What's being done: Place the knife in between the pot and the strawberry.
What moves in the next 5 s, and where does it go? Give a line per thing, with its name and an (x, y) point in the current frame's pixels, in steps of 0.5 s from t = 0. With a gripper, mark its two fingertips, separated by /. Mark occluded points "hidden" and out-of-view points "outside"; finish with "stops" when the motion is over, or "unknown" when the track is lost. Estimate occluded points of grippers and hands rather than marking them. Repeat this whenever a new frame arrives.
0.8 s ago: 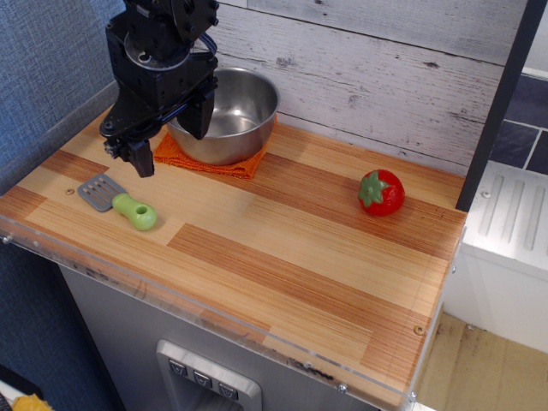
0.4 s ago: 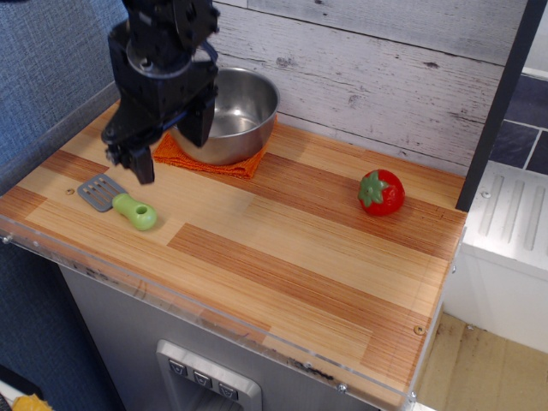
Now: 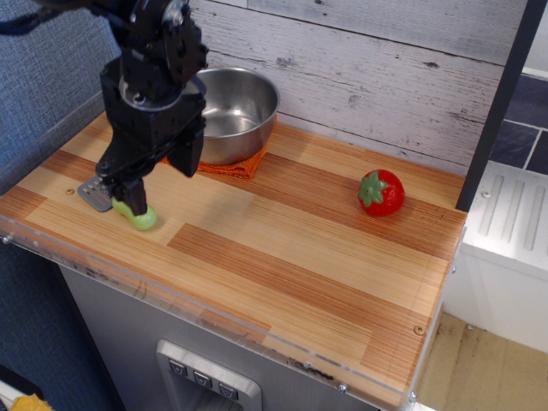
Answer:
grey spatula with green handle: (116, 201) (116, 201) (116, 201) (107, 201) (97, 176) (116, 124) (212, 122) (292, 147) (284, 177) (295, 184) (299, 187)
black robot gripper: (140, 213)/(189, 176) (140, 224)/(183, 193) (140, 235)/(177, 210) (132, 238)/(163, 218) (123, 216)/(153, 198) (137, 172)/(173, 155) (213, 171)/(253, 164) (275, 191)/(313, 193) (265, 216)/(299, 220) (277, 221)/(310, 225) (277, 223)/(317, 228)

